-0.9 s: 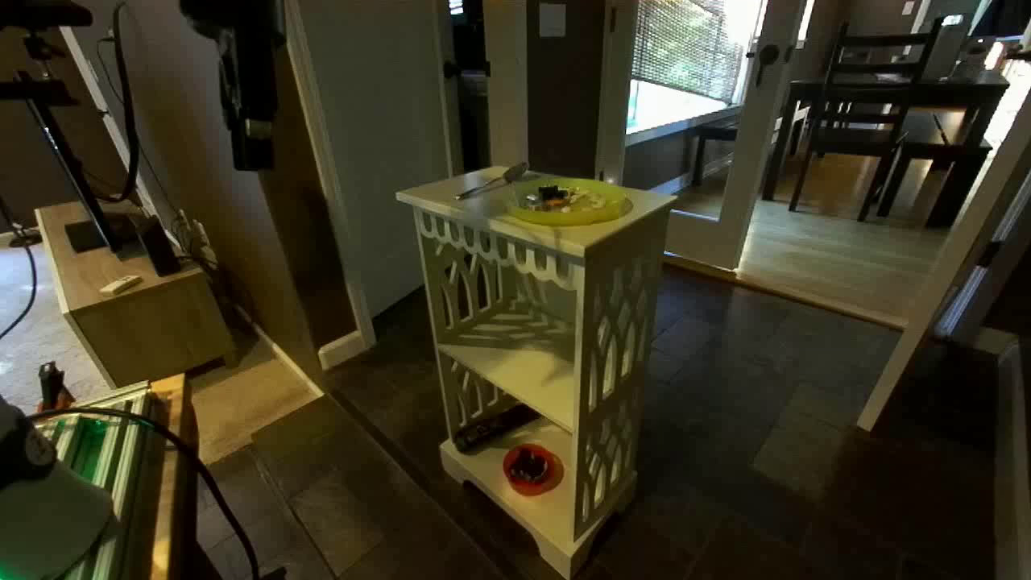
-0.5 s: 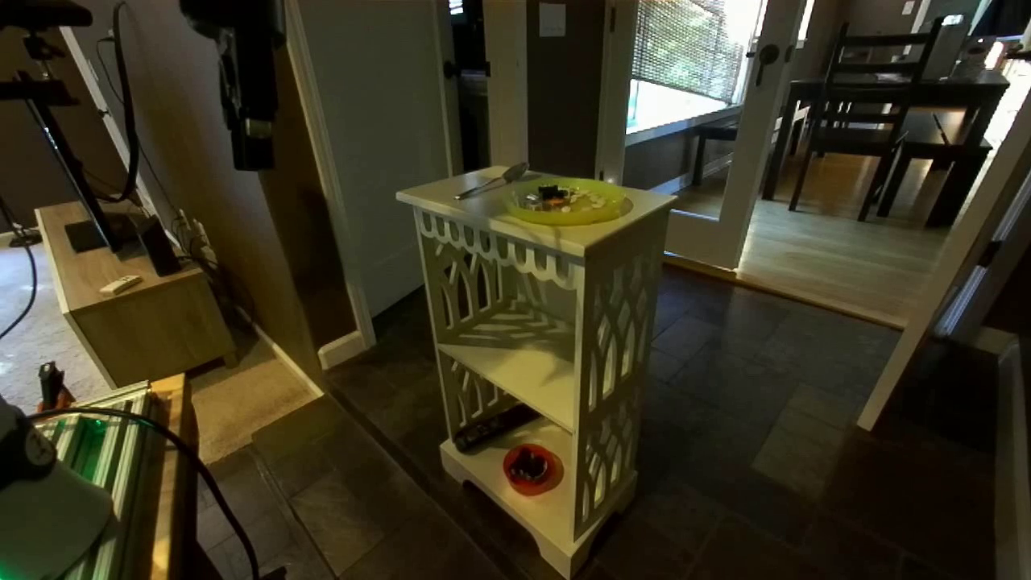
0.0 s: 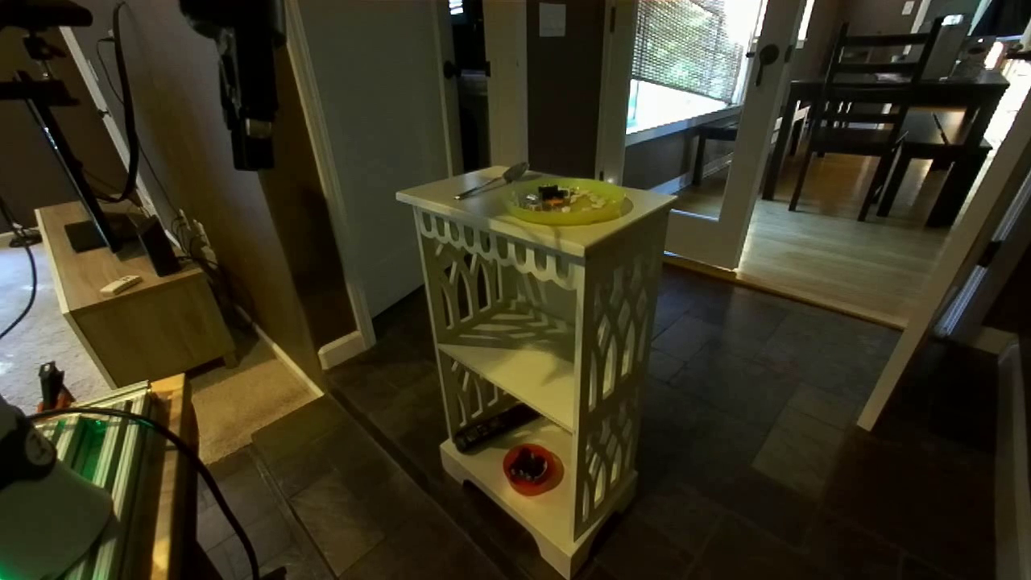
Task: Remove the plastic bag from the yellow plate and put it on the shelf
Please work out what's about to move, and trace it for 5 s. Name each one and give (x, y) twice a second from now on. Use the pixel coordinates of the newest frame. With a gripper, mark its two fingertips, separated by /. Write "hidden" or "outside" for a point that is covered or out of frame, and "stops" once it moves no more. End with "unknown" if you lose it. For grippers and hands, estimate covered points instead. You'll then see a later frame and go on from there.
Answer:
clear plastic bag: (543, 201) (543, 201) (543, 201) (543, 201) (543, 201) (543, 201) (543, 201) (543, 201) (540, 194) (535, 182) (535, 168)
gripper: (263, 166)/(252, 171) (333, 153)/(316, 147) (440, 152)/(421, 143) (504, 171)/(484, 159) (521, 193)/(503, 182) (526, 195)/(513, 186) (529, 199)/(518, 191) (525, 199)/(524, 198) (524, 192)/(524, 192) (526, 168)/(526, 168) (530, 156)/(530, 156)

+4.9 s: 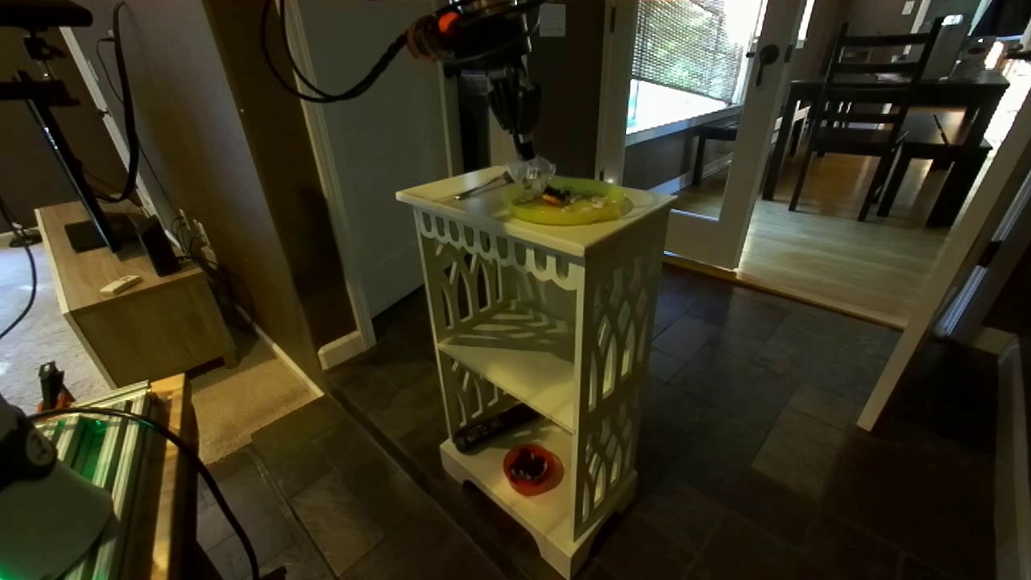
clear plastic bag: (533, 171) (541, 161) (525, 157) (498, 152) (471, 150) (451, 162) (451, 171) (461, 177) stops
gripper: (529, 158)/(529, 158) (534, 147)/(533, 147) (521, 134)/(521, 134) (486, 137)/(485, 137) (464, 130)/(463, 130) (432, 152)/(432, 152) (431, 156)/(431, 156) (440, 163)/(439, 158) (431, 166)/(428, 148) (414, 100)/(400, 84) outside

